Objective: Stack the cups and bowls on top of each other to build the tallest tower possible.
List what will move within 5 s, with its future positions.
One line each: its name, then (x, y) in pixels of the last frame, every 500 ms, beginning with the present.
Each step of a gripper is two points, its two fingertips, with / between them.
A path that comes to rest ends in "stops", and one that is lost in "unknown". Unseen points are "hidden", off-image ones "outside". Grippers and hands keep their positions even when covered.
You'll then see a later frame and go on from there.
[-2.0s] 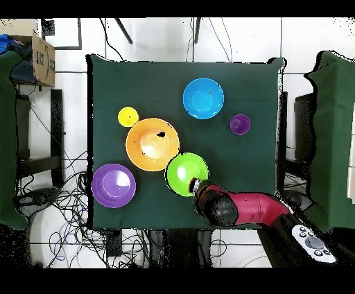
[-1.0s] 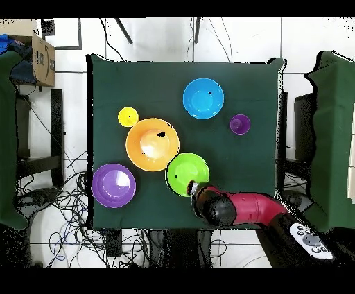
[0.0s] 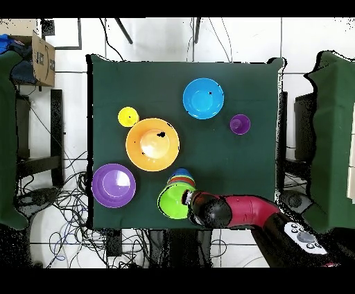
green bowl: (180, 200) (182, 199) (186, 197) (176, 189) (168, 178) (171, 175) (178, 176) stops
gripper: (186, 193)/(195, 196) (189, 189)/(199, 192) (190, 180)/(200, 183) (183, 172)/(193, 174) (176, 163)/(186, 164) (180, 163)/(191, 164) (187, 164)/(197, 166) (188, 165)/(198, 167) (188, 166)/(199, 168) (196, 168)/(207, 171) (198, 167)/(209, 170)

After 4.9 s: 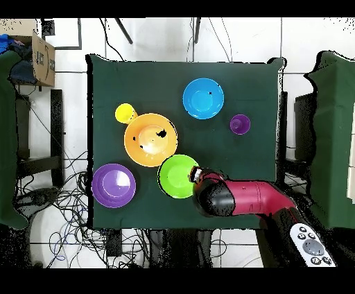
gripper: (199, 167)/(209, 170) (192, 164)/(203, 167) (185, 166)/(196, 170) (175, 171)/(186, 174) (170, 174)/(181, 177) (174, 181)/(185, 184) (178, 187)/(189, 190) (175, 187)/(185, 189) (173, 188)/(183, 190) (176, 186)/(186, 188) (180, 180)/(190, 182)

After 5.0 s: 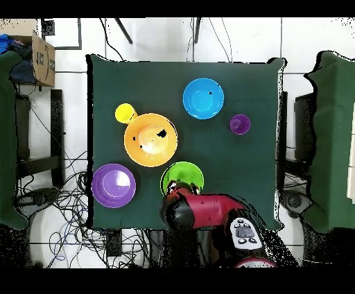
gripper: (180, 180)/(190, 182) (182, 174)/(192, 177) (181, 167)/(192, 170) (180, 161)/(191, 164) (178, 164)/(188, 167) (175, 171)/(186, 174) (177, 174)/(187, 177) (178, 172)/(188, 175) (178, 171)/(188, 174) (178, 171)/(188, 174) (179, 162)/(189, 165)

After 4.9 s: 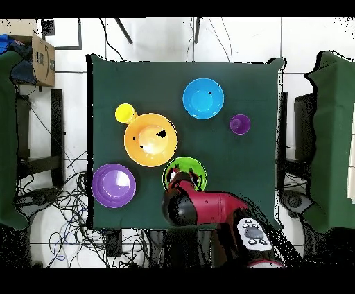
gripper: (178, 165)/(189, 168) (182, 160)/(193, 163) (183, 157)/(194, 161) (179, 155)/(191, 160) (173, 154)/(185, 158) (154, 147)/(166, 150) (132, 152)/(144, 155) (128, 160)/(140, 164) (136, 160)/(147, 164) (142, 164)/(152, 168) (143, 169)/(153, 173)

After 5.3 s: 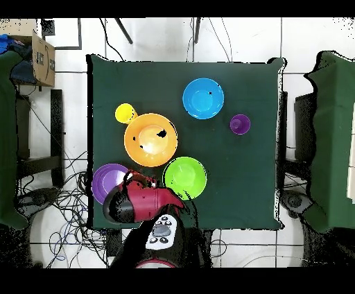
gripper: (143, 170)/(153, 174) (136, 172)/(146, 176) (132, 172)/(142, 176) (135, 172)/(145, 176) (139, 175)/(148, 178) (138, 177)/(147, 181) (134, 176)/(143, 180) (128, 175)/(138, 178) (128, 178)/(138, 182) (131, 183)/(140, 186) (133, 187)/(142, 190)

